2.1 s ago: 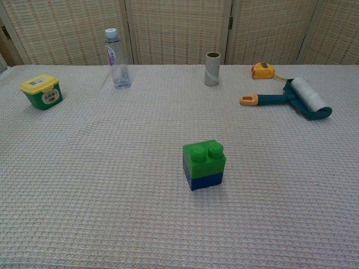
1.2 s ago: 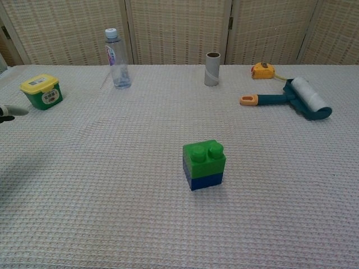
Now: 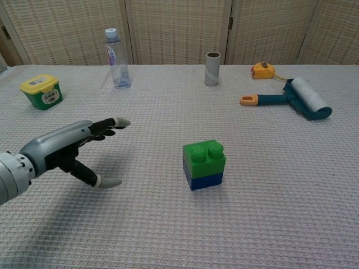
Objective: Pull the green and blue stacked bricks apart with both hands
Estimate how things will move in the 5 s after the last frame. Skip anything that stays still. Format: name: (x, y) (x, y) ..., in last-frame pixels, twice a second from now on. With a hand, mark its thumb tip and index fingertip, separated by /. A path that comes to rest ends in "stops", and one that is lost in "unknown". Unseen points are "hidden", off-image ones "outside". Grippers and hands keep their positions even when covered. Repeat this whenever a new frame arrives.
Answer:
green toy brick: (204, 159) (204, 159) (204, 159) (204, 159) (204, 159) (205, 161) (204, 160) (203, 160) (196, 155) (185, 139) (180, 129)
blue toy brick: (203, 171) (203, 171) (203, 171) (203, 171) (203, 172) (203, 174) (203, 173) (202, 173) (196, 169) (187, 153) (183, 143)
left robot hand: (122, 182)/(131, 123) (157, 181)/(157, 124) (183, 181)/(179, 123) (205, 182)/(199, 123) (224, 177)/(217, 116) (221, 171)/(216, 110) (214, 171)/(210, 111) (209, 173)/(207, 119) (203, 168)/(202, 136) (192, 152)/(192, 120) (187, 140)/(185, 109)

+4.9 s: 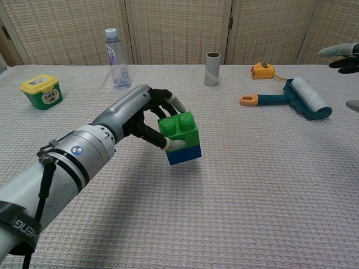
green toy brick: (179, 132) (180, 116) (173, 101) (176, 101) (181, 102) (183, 99) (181, 97) (180, 97) (179, 94) (179, 81) (158, 88)
blue toy brick: (182, 146) (184, 132) (179, 119) (181, 119) (185, 120) (183, 118) (179, 115) (177, 115) (177, 115) (182, 121) (194, 119)
left robot hand: (186, 143)/(185, 112) (188, 127)/(186, 96) (181, 112)/(179, 81) (183, 111)/(180, 82) (189, 112)/(185, 83) (190, 109)/(187, 82) (188, 106)/(185, 79) (187, 106)/(184, 79) (186, 104)/(182, 76) (186, 90)/(182, 62) (164, 98)/(161, 70)
right robot hand: (346, 103)/(318, 54) (283, 116)/(262, 83) (251, 120)/(230, 93) (226, 117)/(206, 90) (210, 118)/(194, 91) (201, 120)/(188, 94) (198, 123)/(185, 97) (192, 124)/(183, 100) (190, 123)/(185, 99) (195, 130)/(192, 105) (208, 129)/(203, 99)

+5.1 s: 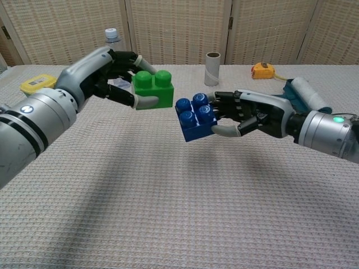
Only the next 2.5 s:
green toy brick: (153, 90) (134, 117) (130, 140) (132, 146) stops
blue toy brick: (196, 118) (225, 131) (243, 143) (239, 147) (234, 147) (234, 147)
left robot hand: (159, 100)/(156, 73) (139, 127)/(138, 101) (134, 150)/(135, 119) (136, 139)/(139, 97) outside outside
right robot hand: (211, 128)/(205, 98) (242, 140)/(224, 110) (259, 149)/(235, 117) (268, 136)/(239, 100) (300, 120)/(273, 79) (346, 112)/(326, 64)

